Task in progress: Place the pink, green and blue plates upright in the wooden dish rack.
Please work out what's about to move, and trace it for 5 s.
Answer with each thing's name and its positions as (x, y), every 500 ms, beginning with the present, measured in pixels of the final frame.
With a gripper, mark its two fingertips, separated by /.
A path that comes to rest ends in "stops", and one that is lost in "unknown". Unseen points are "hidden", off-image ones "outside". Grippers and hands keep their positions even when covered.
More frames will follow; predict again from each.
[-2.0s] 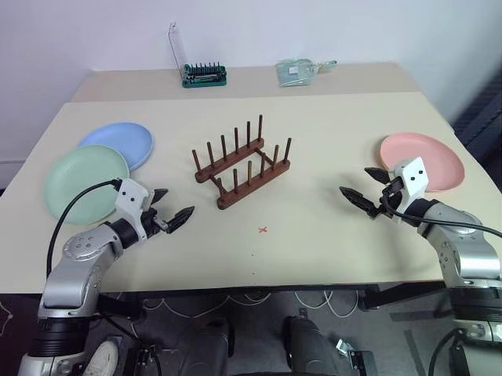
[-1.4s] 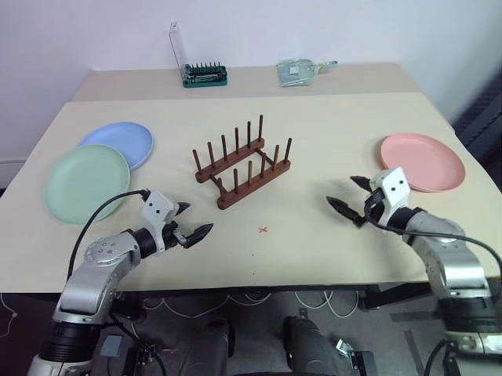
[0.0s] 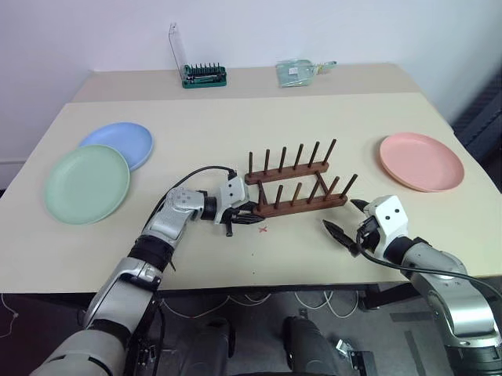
wooden dish rack: (296, 183) (296, 183) (296, 183) (296, 167) stops
pink plate: (422, 162) (422, 162) (422, 162) (422, 162) (422, 162) (427, 161) (417, 137) (373, 81) (350, 114) (348, 136) (348, 136)
left gripper: (259, 204)/(265, 219) (232, 204)/(238, 223) (263, 229)/(264, 232) (257, 195)/(260, 197) (263, 201)/(265, 204) (274, 214)/(276, 217) (276, 213)/(277, 216) (275, 212)/(277, 215) (274, 212)/(276, 215) (264, 204)/(266, 207) (216, 161)/(220, 163)
right gripper: (322, 219)/(350, 200) (339, 219)/(355, 205) (329, 210)/(334, 208) (330, 192)/(335, 190) (360, 192)/(367, 185) (404, 183)/(412, 174) (398, 154)/(402, 151) (375, 93)/(379, 90) (354, 115)/(358, 112) (349, 116)/(356, 109) (323, 99)/(346, 64)

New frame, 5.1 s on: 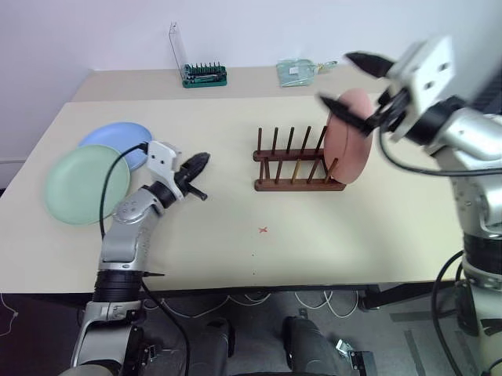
green plate: (87, 184) (87, 184) (86, 184) (87, 181) (114, 151) (188, 85) (236, 85) (242, 81) (284, 55) (308, 106) (309, 126)
left gripper: (206, 153)/(210, 154) (101, 164)/(108, 169) (17, 186)/(26, 193) (59, 205)/(64, 209) (64, 161)/(69, 163) (131, 80)/(137, 80) (180, 78)/(185, 78) (152, 79)/(173, 77) (137, 118)/(160, 122) (204, 168)/(218, 180) (207, 169)/(221, 181)
right gripper: (318, 96)/(344, 55) (268, 162)/(286, 114) (247, 189)/(259, 149) (249, 195)/(260, 156) (248, 189)/(259, 149) (236, 160)/(243, 119) (233, 152)/(231, 128) (242, 132)/(244, 125) (275, 89)/(292, 84) (302, 106)/(305, 104) (301, 112)/(305, 110)

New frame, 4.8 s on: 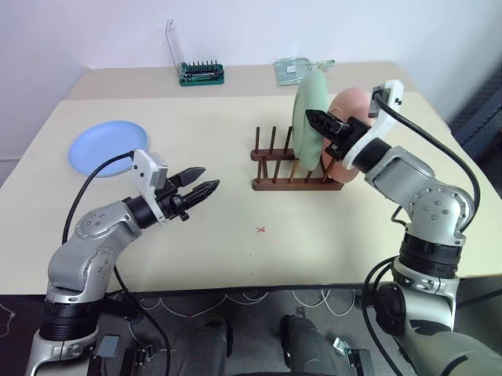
green plate: (310, 119) (308, 136) (308, 136) (308, 136) (308, 136) (308, 136) (308, 136) (308, 136) (308, 136) (306, 134) (302, 134)
blue plate: (108, 148) (108, 148) (108, 148) (107, 148) (105, 148) (136, 87) (213, 96) (225, 92) (230, 90) (231, 54) (253, 89)
left gripper: (206, 168)/(220, 180) (207, 171)/(222, 183) (208, 170)/(222, 183) (148, 165)/(157, 177) (95, 163)/(99, 167) (93, 102)/(97, 105) (165, 94)/(169, 98) (175, 90)/(178, 94) (144, 63)/(169, 50) (92, 104)/(124, 101) (157, 153)/(180, 162)
right gripper: (305, 112)/(309, 110) (294, 113)/(299, 110) (313, 93)/(344, 81) (268, 119)/(290, 91) (236, 140)/(252, 101) (235, 145)/(246, 105) (228, 153)/(228, 117) (227, 162)/(224, 130) (229, 154)/(226, 142) (214, 105)/(222, 98) (236, 93)/(245, 91)

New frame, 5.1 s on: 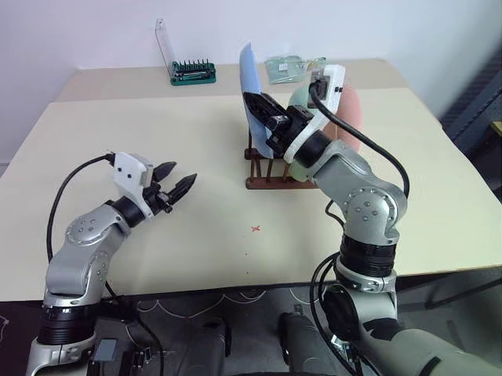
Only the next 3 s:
blue plate: (258, 100) (267, 105) (253, 100) (256, 116) (262, 134) stops
left gripper: (177, 162)/(197, 173) (188, 172)/(207, 185) (189, 173)/(208, 186) (189, 174)/(208, 187) (189, 176)/(207, 189) (188, 179)/(207, 192) (180, 183)/(198, 195)
right gripper: (242, 93)/(251, 92) (249, 96)/(255, 95) (242, 85)/(247, 84) (241, 90)/(246, 89) (241, 94)/(253, 90) (273, 101)/(303, 85) (362, 187)/(387, 163)

